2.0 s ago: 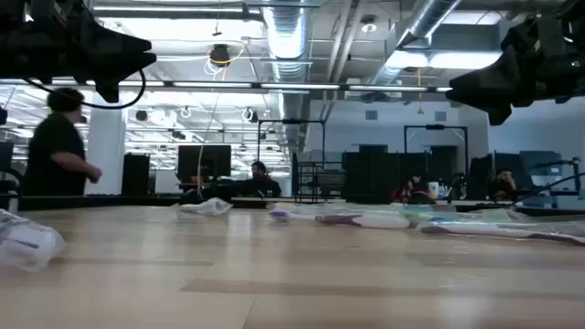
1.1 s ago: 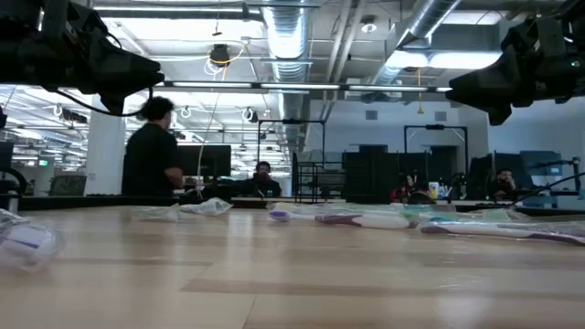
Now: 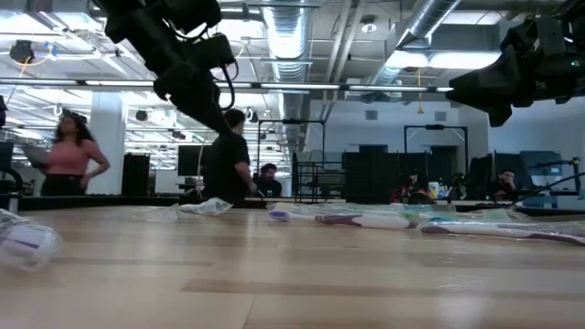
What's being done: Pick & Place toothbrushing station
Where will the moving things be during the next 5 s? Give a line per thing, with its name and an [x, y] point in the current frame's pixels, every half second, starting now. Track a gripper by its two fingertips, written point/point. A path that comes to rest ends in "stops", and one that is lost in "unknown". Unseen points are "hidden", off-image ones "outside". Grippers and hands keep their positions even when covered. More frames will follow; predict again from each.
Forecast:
plastic-wrapped white toothbrush: [202, 208] [202, 208] [202, 208] [200, 207] [198, 207] [196, 206] [244, 132] [288, 99] [300, 110] [308, 118] [309, 128]
robot's left gripper: [228, 138]/[226, 139] [216, 168]/[209, 173] [218, 184]/[204, 195] [214, 202]/[198, 214] [209, 208]/[203, 212] [210, 205]/[210, 205] [266, 105]/[266, 105] [292, 72]/[292, 72] [303, 86]/[303, 86] [309, 96]/[309, 96] [312, 112]/[312, 112]
robot's right gripper: [449, 87]/[446, 96] [449, 87]/[446, 96] [449, 87]/[446, 96] [449, 88]/[446, 97] [449, 88]/[446, 97] [449, 88]/[446, 97] [449, 88]/[446, 97] [448, 81]/[445, 90] [450, 51]/[446, 61] stops

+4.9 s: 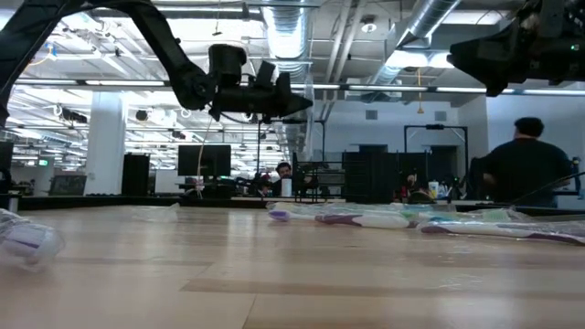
plastic-wrapped white toothbrush: [309, 123] [309, 147] [309, 149] stops
robot's left gripper: [311, 105]/[311, 105] [313, 130]/[313, 130] [313, 134]/[313, 134] [313, 136]/[313, 136] [312, 138]/[313, 138] [312, 138]/[313, 137] [310, 139]/[315, 136] [306, 118]/[310, 115] [313, 117]/[313, 115] [312, 128]/[308, 125] [287, 168]/[282, 168]

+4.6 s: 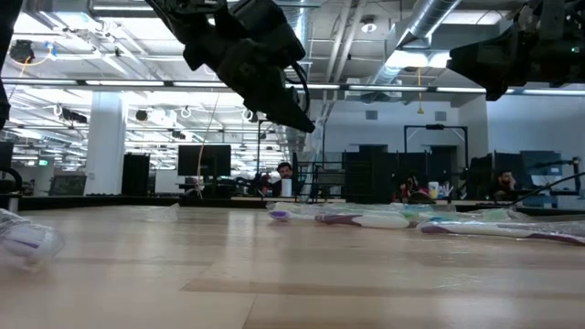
plastic-wrapped purple and white toothbrush: [341, 218] [341, 218] [341, 218] [341, 218] [341, 218] [341, 218] [334, 208] [328, 165] [325, 105] [312, 91] [296, 88]
robot's left gripper: [311, 129]/[307, 125] [286, 172]/[281, 172] [296, 188]/[293, 189] [307, 201]/[304, 203] [302, 211]/[298, 213] [302, 222]/[300, 223] [296, 218]/[296, 218] [293, 153]/[292, 153] [285, 97]/[285, 98] [263, 71]/[262, 72] [246, 68]/[245, 69]
robot's right gripper: [449, 56]/[446, 64] [449, 56]/[446, 64] [449, 56]/[446, 64] [449, 56]/[446, 64] [449, 56]/[446, 64] [449, 56]/[446, 65] [449, 56]/[446, 64] [428, 56]/[427, 60] [374, 55]/[373, 61] [310, 54]/[308, 62] [280, 44]/[278, 55]

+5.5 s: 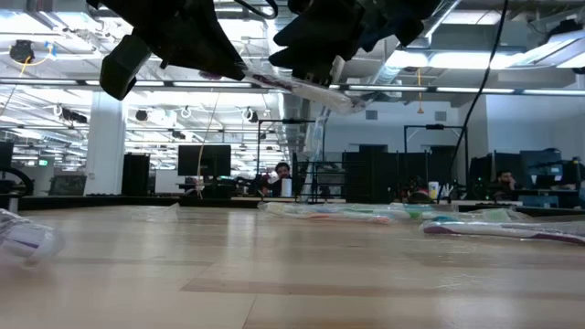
plastic-wrapped purple and white toothbrush: [283, 85] [279, 77] [280, 75] [278, 77] [278, 88] [279, 98] [283, 115] [295, 132] [317, 106] [336, 93] [346, 99]
robot's left gripper: [244, 70]/[243, 71] [240, 63]/[239, 64] [242, 60]/[241, 61] [243, 60]/[243, 61] [243, 61]/[242, 62] [244, 58]/[241, 64] [241, 46]/[238, 55] [228, 5]/[228, 8] [223, 37]/[223, 40] [227, 43]/[227, 45] [228, 41]/[229, 42]
robot's right gripper: [278, 46]/[273, 63] [271, 37]/[265, 64] [264, 47]/[261, 68] [230, 66]/[230, 84] [238, 73]/[238, 80] [245, 84]/[244, 85] [246, 93]/[246, 94] [264, 115]/[264, 116] [289, 82]/[290, 82] [317, 80]/[318, 80] [332, 80]/[333, 80]

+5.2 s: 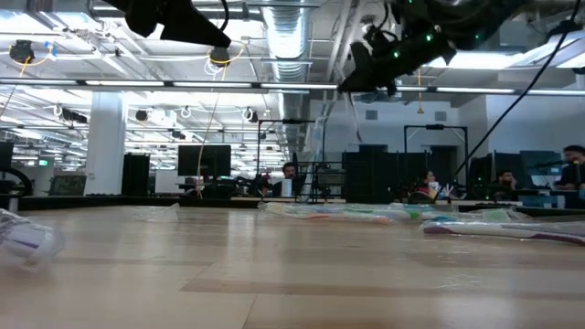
plastic-wrapped purple and white toothbrush: [350, 101] [361, 111] [366, 114] [358, 134] [354, 155] [353, 163] stops
robot's right gripper: [338, 90]/[339, 90] [354, 99]/[354, 99] [361, 101]/[361, 101] [350, 119]/[351, 119] [348, 137]/[349, 137] [346, 146]/[347, 146] [344, 145]/[347, 147] [344, 146]/[347, 148] [341, 146]/[350, 150] [353, 130]/[361, 135] [374, 138]/[379, 141]

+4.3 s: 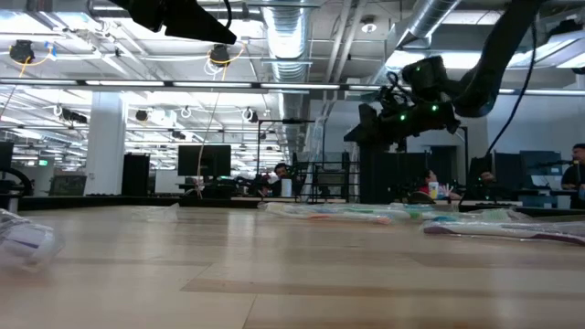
robot's right gripper: [344, 137]/[353, 142] [367, 130]/[373, 133] [383, 157]/[387, 158] [395, 169]/[398, 168] [418, 186]/[421, 187] [449, 198]/[453, 200] [471, 202]/[476, 204] [486, 203]/[491, 206] [480, 203]/[486, 206] [485, 228]/[490, 228] [454, 216]/[459, 216]

